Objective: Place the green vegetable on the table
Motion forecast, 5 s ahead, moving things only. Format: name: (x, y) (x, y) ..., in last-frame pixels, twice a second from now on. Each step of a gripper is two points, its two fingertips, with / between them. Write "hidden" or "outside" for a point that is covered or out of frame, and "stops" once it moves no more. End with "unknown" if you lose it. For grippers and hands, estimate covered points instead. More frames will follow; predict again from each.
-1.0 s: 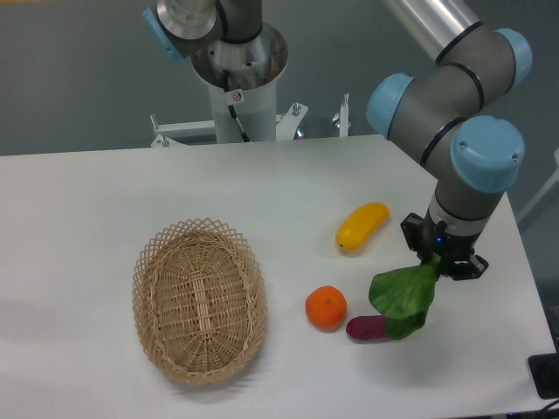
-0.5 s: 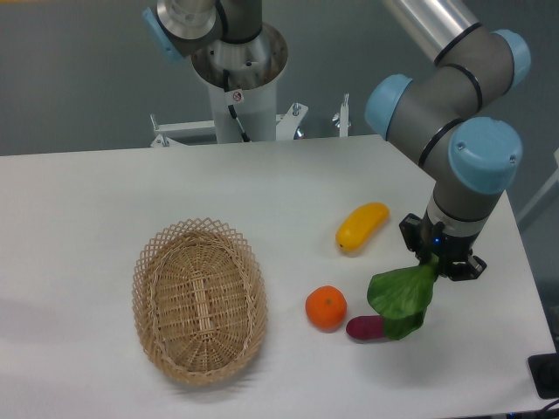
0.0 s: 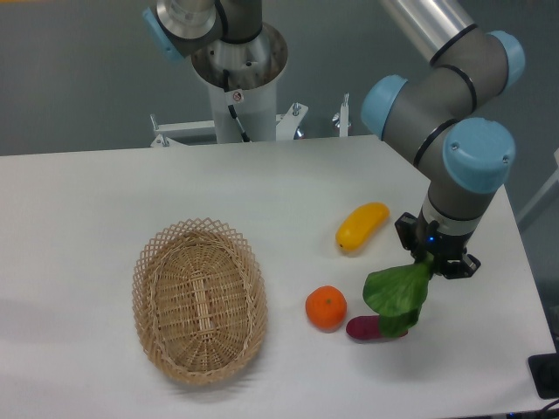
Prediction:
green bok choy: (406, 293) (371, 268) (313, 221) (286, 197) (280, 205) stops
gripper: (426, 271)/(421, 267) (397, 248)/(392, 245) (334, 203)/(331, 199) (306, 182)/(303, 177) (309, 189)/(291, 160) (318, 193)/(296, 159) (352, 206)/(325, 173) (392, 233)/(361, 199) (429, 252)/(392, 218) (455, 272)/(415, 237) (462, 284)/(421, 249)

